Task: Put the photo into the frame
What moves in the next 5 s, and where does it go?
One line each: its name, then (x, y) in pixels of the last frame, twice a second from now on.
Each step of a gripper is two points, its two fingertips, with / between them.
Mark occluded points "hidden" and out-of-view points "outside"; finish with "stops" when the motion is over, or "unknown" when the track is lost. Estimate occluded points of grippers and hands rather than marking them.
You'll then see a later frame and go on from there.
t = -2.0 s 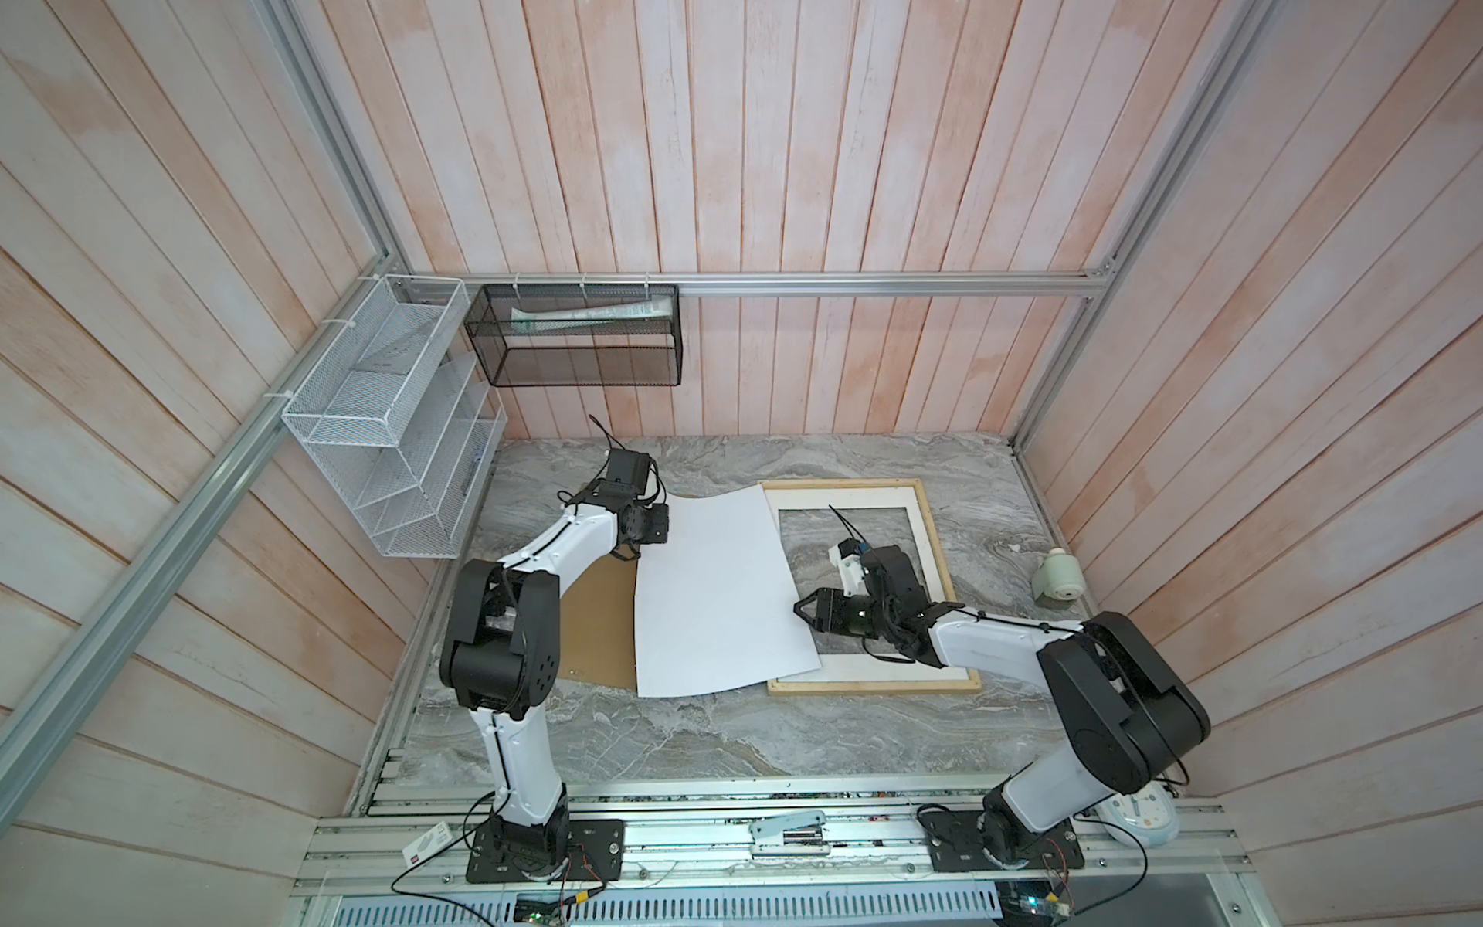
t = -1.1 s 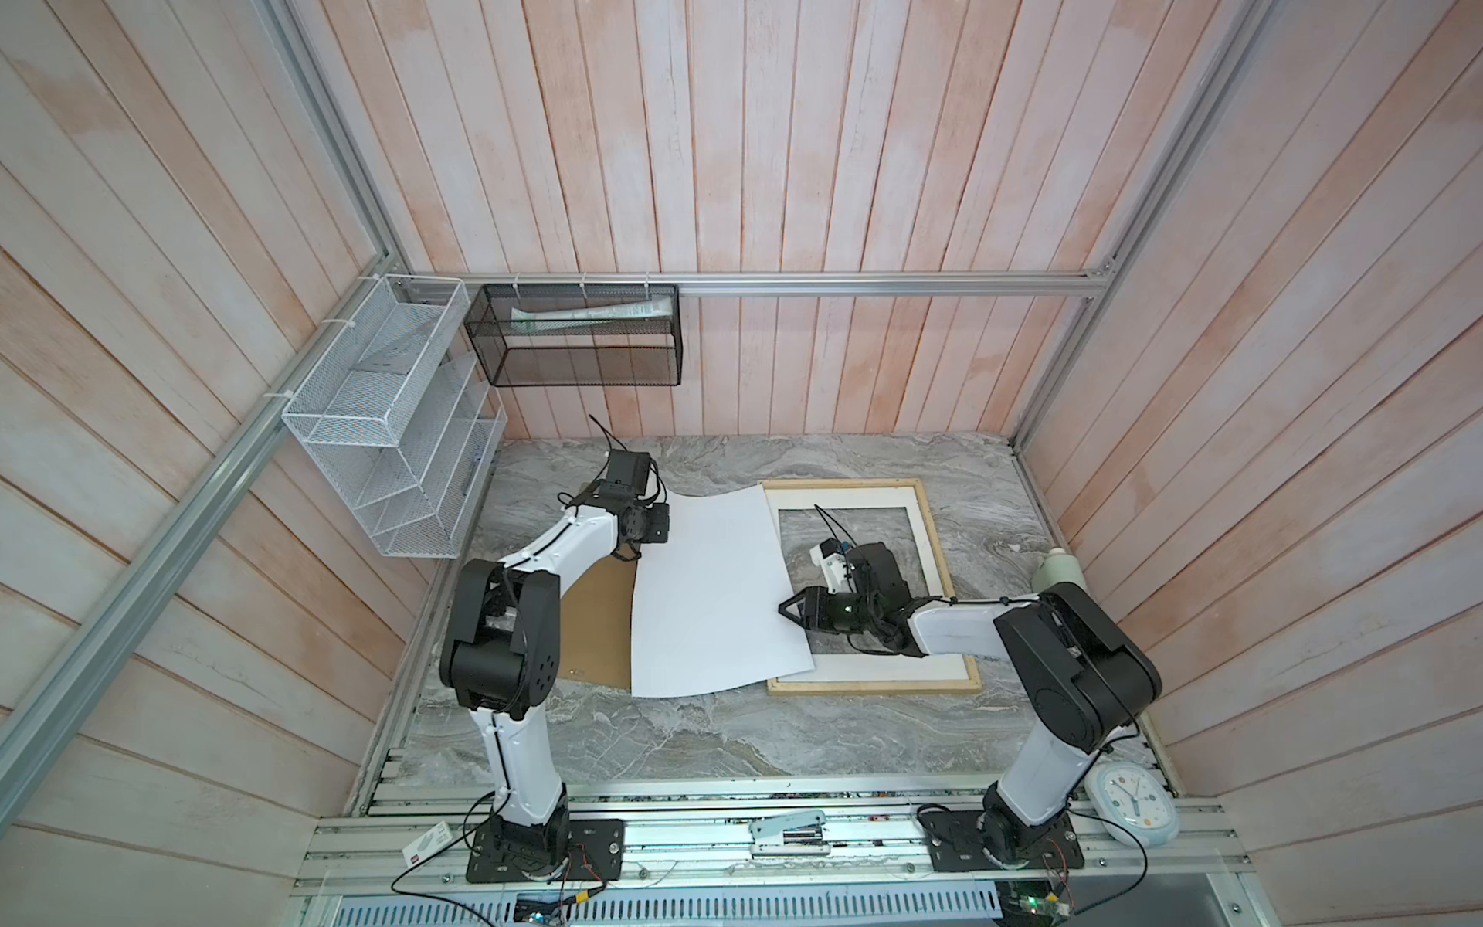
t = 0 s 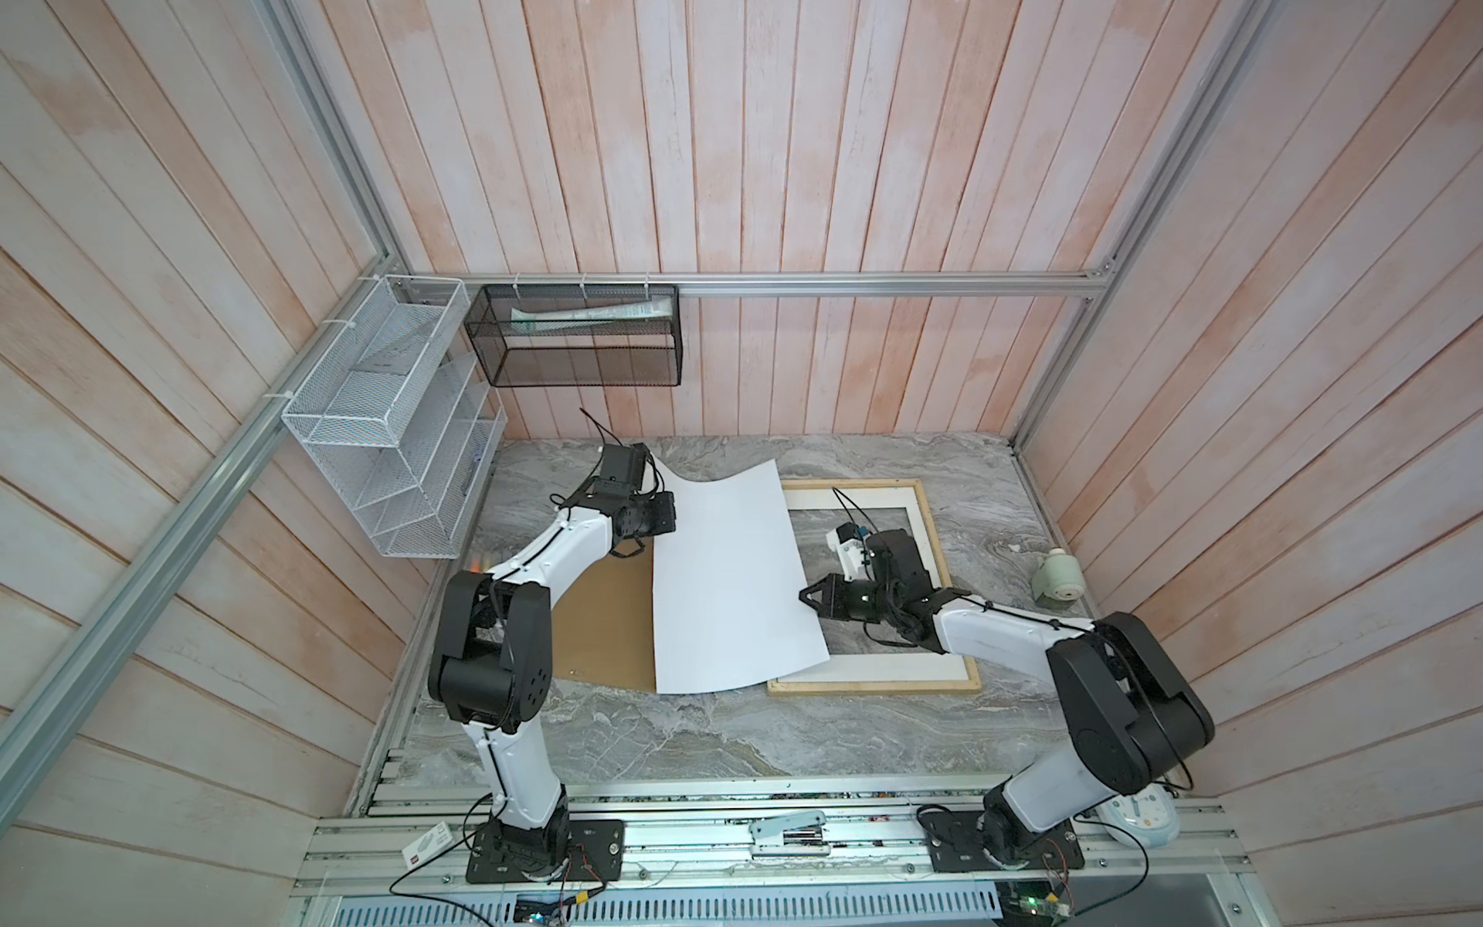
white photo sheet: (730, 582) (790, 561) (836, 564) (852, 570) (857, 578) stops
robot's left gripper: (667, 515)/(667, 515) (717, 505)/(717, 505) (763, 513)/(765, 513) (777, 524)/(789, 522) (781, 532)/(793, 530) (771, 546)/(784, 543) (753, 541)/(766, 537) (748, 545)/(763, 541) (752, 570)/(768, 566) (755, 575)/(772, 572) (756, 580)/(773, 578)
robot's right gripper: (802, 594)/(802, 594) (871, 572)/(871, 572) (919, 582)/(920, 582) (930, 596)/(930, 596) (935, 597)/(935, 598) (929, 593)/(929, 593) (923, 594)/(923, 594) (924, 592)/(946, 594) (940, 584)/(971, 592) (943, 591)/(972, 603) (941, 602)/(966, 612)

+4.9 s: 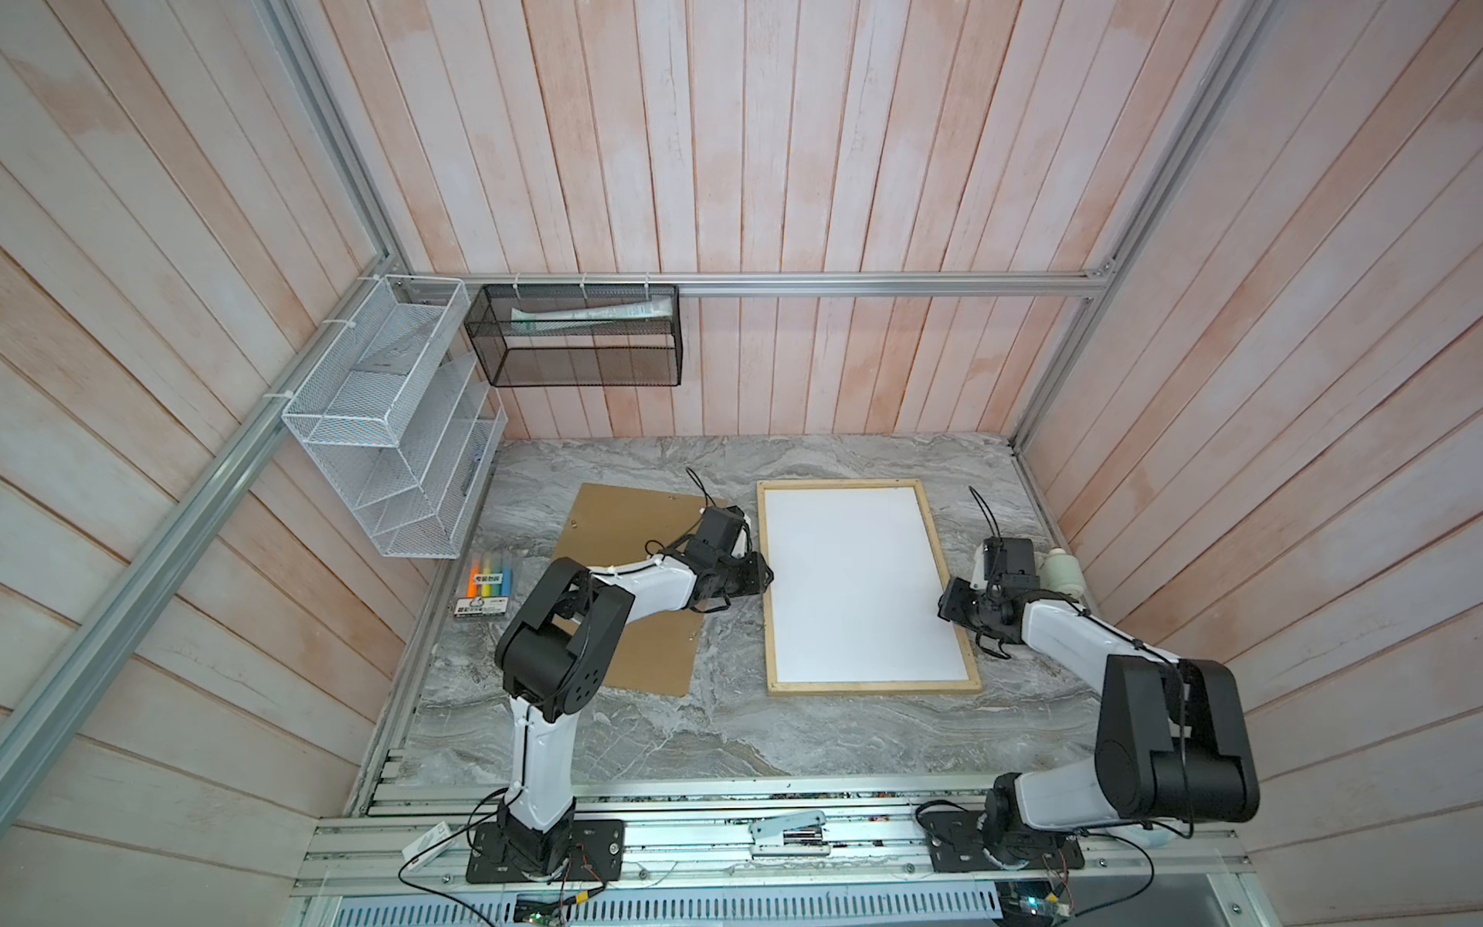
white photo sheet: (860, 582) (855, 582) (840, 576) (825, 571) (816, 566) (824, 558) stops
wooden picture frame: (860, 582) (855, 582) (840, 576) (825, 571) (816, 566) (824, 558) stops
robot's left gripper: (756, 579)/(773, 576) (757, 583)/(773, 581) (754, 582)/(769, 580) (736, 574)/(752, 572) (725, 571)/(740, 569) (731, 564)/(746, 561) (739, 560)/(755, 557) (720, 537)/(744, 534) (654, 610)/(682, 605) (638, 644)/(665, 638) (636, 657)/(664, 649)
robot's right gripper: (942, 602)/(968, 612) (935, 606)/(956, 614) (928, 607)/(946, 614) (905, 603)/(923, 608) (893, 595)/(910, 600) (898, 583)/(915, 588) (904, 575)/(923, 582) (909, 567)/(931, 574) (900, 574)/(922, 582) (836, 584)/(856, 588) (789, 592)/(808, 594)

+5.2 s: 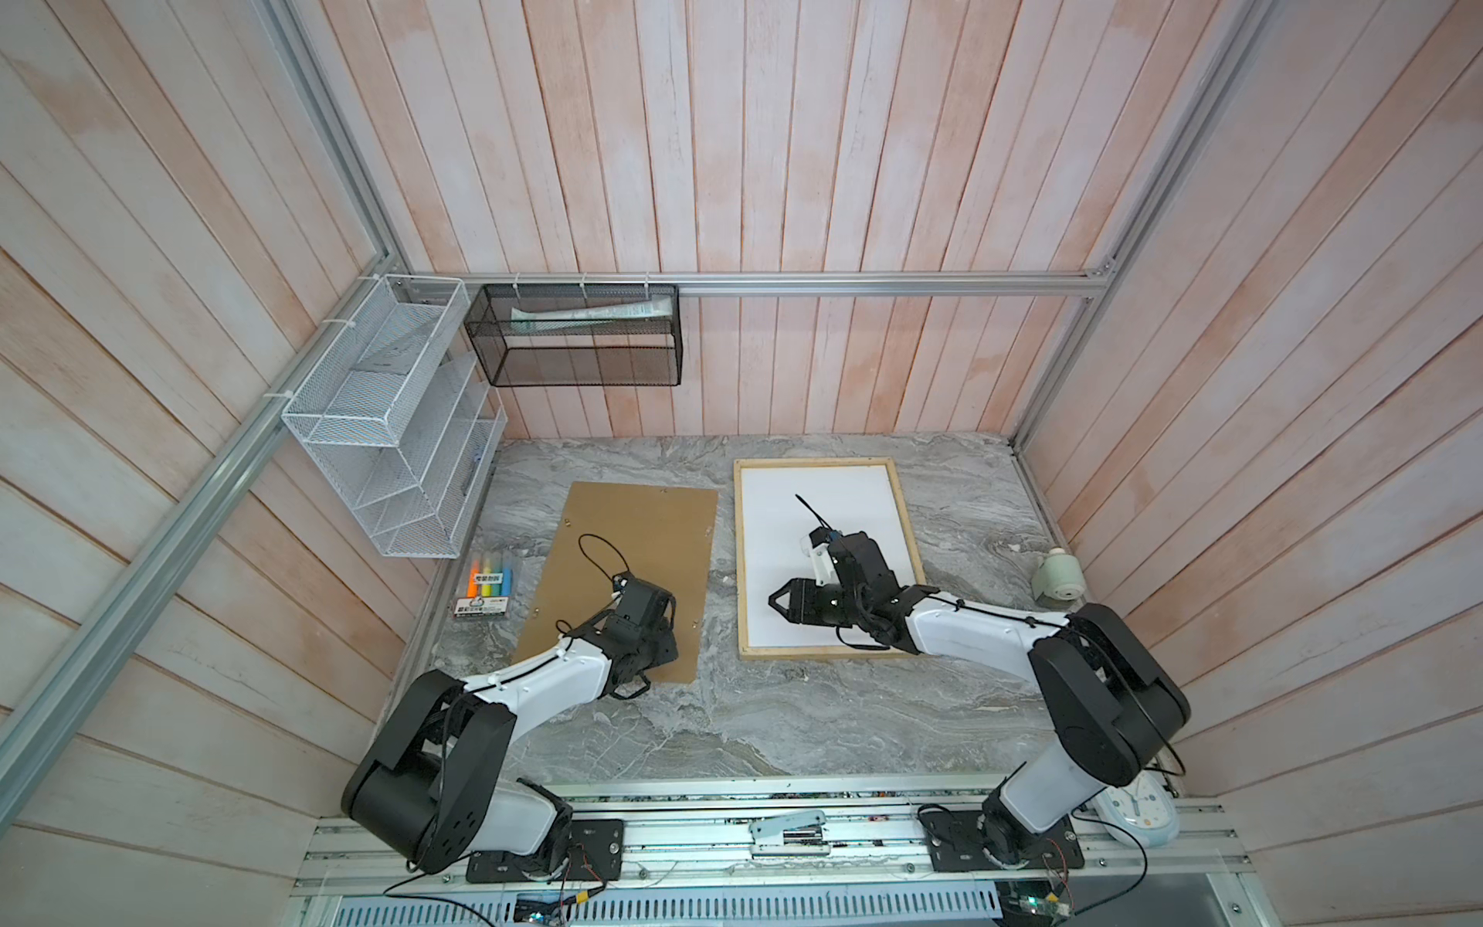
robot's left gripper: (644, 648)/(669, 640) (665, 618)/(689, 610) (646, 619)/(673, 609) (583, 616)/(614, 600) (536, 631)/(568, 611) (533, 628)/(565, 609) (540, 625)/(571, 607) (545, 620)/(574, 603) (566, 618)/(593, 601) (558, 617)/(587, 600) (535, 614)/(567, 596)
robot's right gripper: (770, 600)/(789, 602) (734, 580)/(751, 582) (703, 574)/(720, 574) (698, 578)/(715, 578) (699, 596)/(719, 598) (703, 610)/(724, 612) (699, 608)/(720, 610) (696, 605)/(717, 607) (681, 606)/(699, 608) (693, 605)/(713, 606) (723, 600)/(744, 601)

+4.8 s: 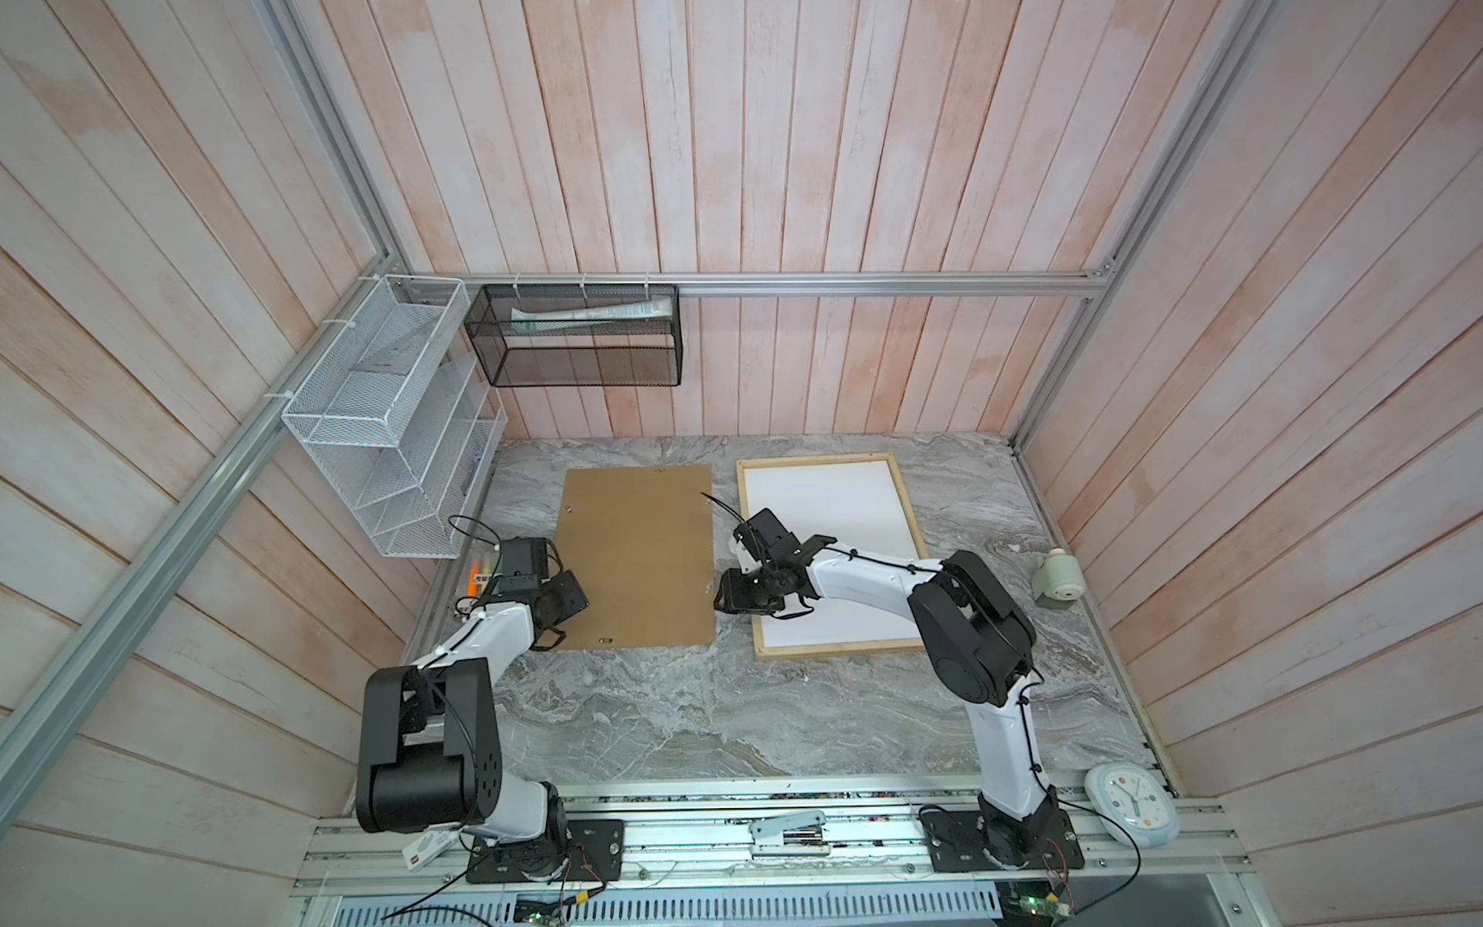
brown backing board: (633, 554) (633, 554) (634, 553) (643, 549) (651, 545) (653, 545) (663, 545) (673, 542) (692, 543) (709, 545) (719, 545)
robot's left gripper: (545, 611)/(576, 592) (530, 615)/(563, 598) (544, 611)/(575, 596) (574, 608)/(604, 595) (574, 611)/(604, 598) (578, 609)/(607, 597) (585, 608)/(615, 597) (592, 606)/(622, 596) (607, 604)/(636, 596) (627, 603)/(656, 595) (638, 607)/(667, 599)
robot's right gripper: (716, 605)/(737, 605) (713, 605)/(733, 607) (711, 604)/(730, 606) (733, 590)/(753, 591) (724, 588)/(743, 589) (726, 585)/(743, 588) (733, 586)/(751, 591) (740, 582)/(757, 587) (753, 591)/(771, 596) (776, 594)/(794, 600) (787, 590)/(807, 596)

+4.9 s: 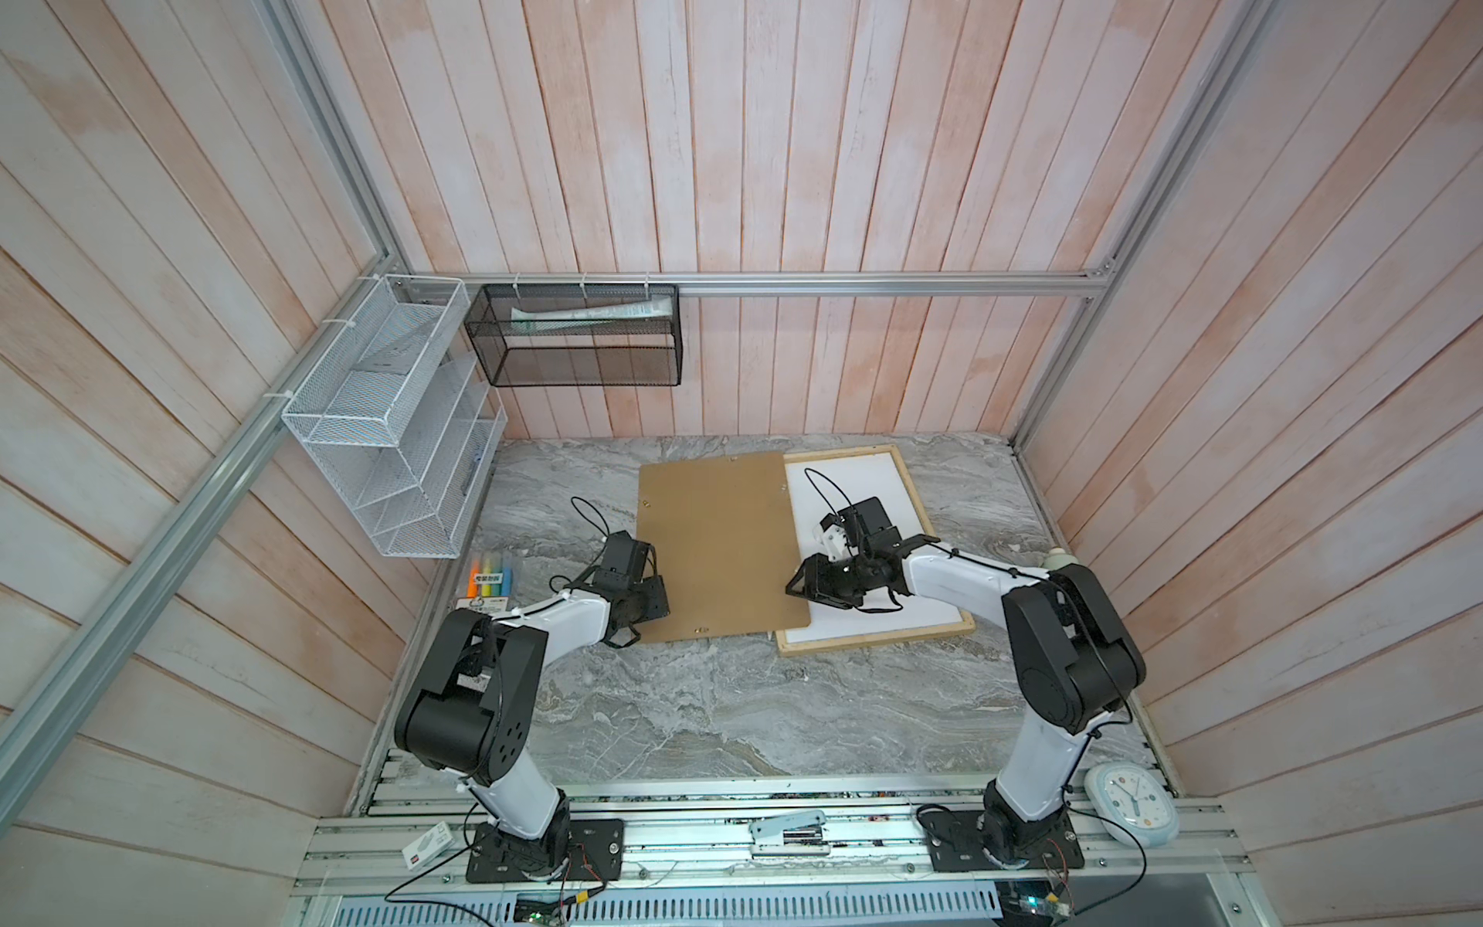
brown backing board: (718, 545) (721, 547) (721, 547) (721, 547) (721, 547) (721, 547) (721, 547) (717, 545) (716, 540) (751, 519) (836, 475)
robot's left gripper: (637, 606)/(666, 598) (644, 614)/(674, 607) (647, 618)/(677, 610) (647, 618)/(678, 611) (647, 618)/(678, 611) (647, 618)/(678, 611) (647, 618)/(678, 611) (646, 618)/(676, 611) (644, 622)/(674, 615) (647, 603)/(678, 595) (713, 605)/(744, 602)
robot's right gripper: (786, 590)/(805, 596) (795, 584)/(815, 590) (800, 580)/(819, 586) (803, 578)/(821, 584) (796, 583)/(811, 588) (797, 588)/(806, 594) (795, 590)/(799, 594) (789, 589)/(792, 592) (787, 578)/(788, 579) (822, 549)/(822, 549) (889, 509)/(889, 509)

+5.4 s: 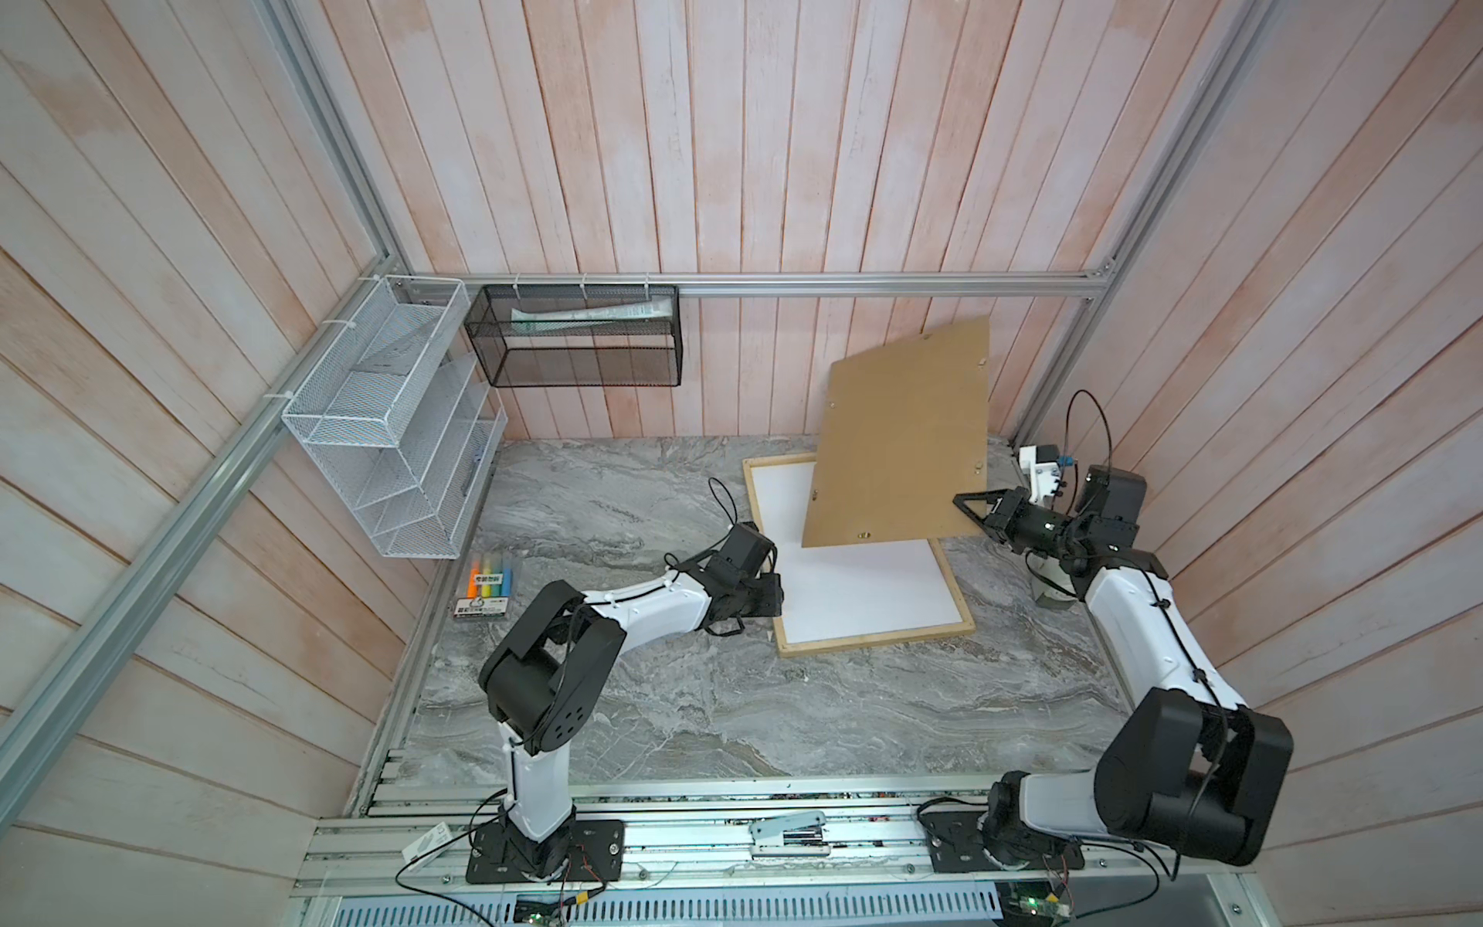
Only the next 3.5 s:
white photo sheet: (846, 545) (852, 551) (834, 558) (785, 564) stops
wooden picture frame: (846, 545) (852, 551) (834, 558) (785, 564) stops
brown backing board: (899, 443) (901, 455) (874, 479) (808, 515) (773, 534) (774, 542) (775, 550) (774, 555)
robot's left gripper: (756, 597)/(782, 596) (769, 593)/(781, 593) (745, 589)/(754, 588) (687, 619)/(700, 616) (664, 610)/(684, 606) (649, 618)/(669, 613) stops
robot's right gripper: (956, 498)/(957, 498) (960, 510)/(960, 510) (944, 531)/(944, 532) (871, 557)/(871, 558) (845, 576)/(845, 576) (845, 584)/(846, 585) (847, 592)/(847, 592) (844, 594)/(851, 598)

